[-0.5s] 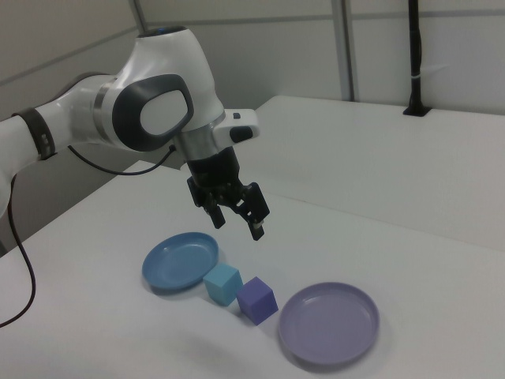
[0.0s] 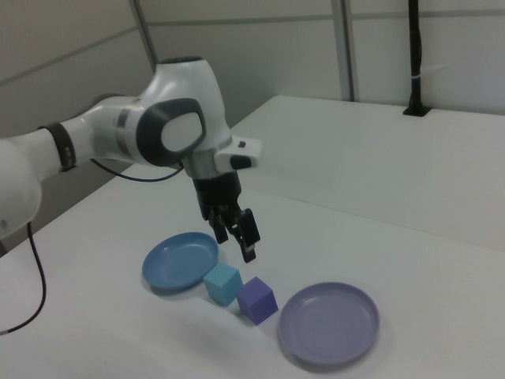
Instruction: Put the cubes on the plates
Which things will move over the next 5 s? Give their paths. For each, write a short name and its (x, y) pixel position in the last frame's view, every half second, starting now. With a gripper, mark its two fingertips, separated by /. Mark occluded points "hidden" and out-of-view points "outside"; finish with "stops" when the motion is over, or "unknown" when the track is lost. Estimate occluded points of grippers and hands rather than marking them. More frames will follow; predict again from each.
purple cube: (257, 301) (256, 302) (256, 303) (259, 303) (278, 303) (297, 302) (314, 307) (322, 313) stops
gripper: (250, 260)/(226, 243) (277, 280)/(256, 264) (276, 296)/(254, 281) (268, 306)/(246, 293) (267, 305)/(250, 298) (302, 285)/(286, 272) (331, 316)/(314, 300) (332, 302)/(307, 280) (271, 279)/(244, 265) (221, 276)/(194, 268) (218, 283)/(192, 275)

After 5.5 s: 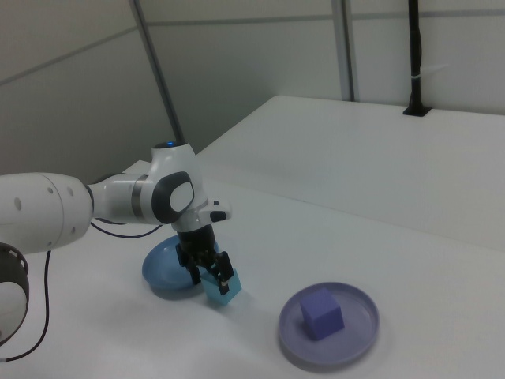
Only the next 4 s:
light blue cube: (221, 285) (225, 274) (217, 266) (191, 262) (181, 261) stops
gripper: (225, 293)/(199, 284) (236, 293)/(220, 285) (207, 268)/(192, 262) (184, 257)/(168, 252) (187, 236)/(160, 229) (204, 218)/(177, 208) (221, 233)/(191, 222) (224, 230)/(194, 218) (225, 218)/(196, 204)

